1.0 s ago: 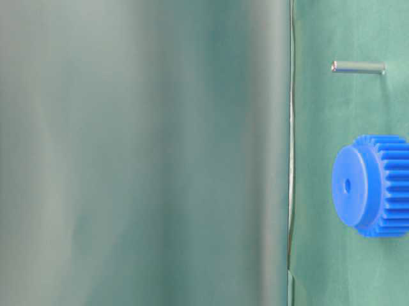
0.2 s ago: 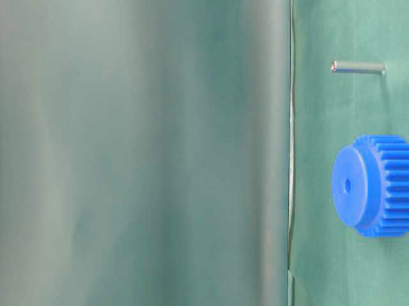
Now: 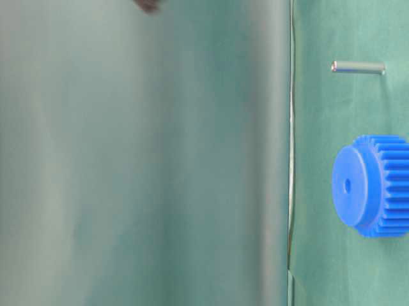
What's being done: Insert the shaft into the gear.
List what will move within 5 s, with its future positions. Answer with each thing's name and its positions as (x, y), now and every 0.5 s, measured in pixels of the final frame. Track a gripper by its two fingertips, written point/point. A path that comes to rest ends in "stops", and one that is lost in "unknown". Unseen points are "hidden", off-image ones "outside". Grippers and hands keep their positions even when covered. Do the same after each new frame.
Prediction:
silver metal shaft: (359, 67) (359, 67) (359, 67) (357, 68) (335, 70) (295, 91) (279, 144) (280, 182) (320, 186) (337, 185) (348, 185)
black robot gripper: (150, 11)/(157, 7) (305, 53)/(282, 59) (348, 64)/(321, 67) (349, 67)/(330, 68) (327, 70)/(321, 69) (286, 91)/(282, 89) (269, 144)/(266, 141) (271, 182)/(268, 179) (314, 188)/(310, 185) (332, 187)/(327, 184) (344, 187)/(339, 184)

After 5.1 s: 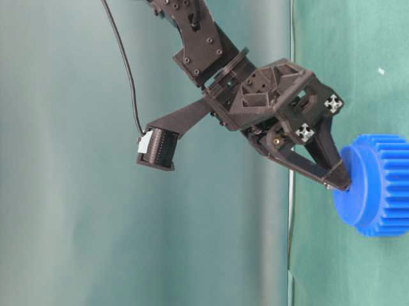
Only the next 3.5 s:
silver metal shaft: (351, 185) (356, 185) (361, 185) stops
black robot gripper: (346, 187)/(341, 184) (319, 191)/(314, 186) (293, 195)/(286, 188) (234, 162)/(235, 151) (176, 84)/(181, 70) (148, 22)/(156, 1) (153, 20)/(159, 1) (162, 22)/(169, 3)

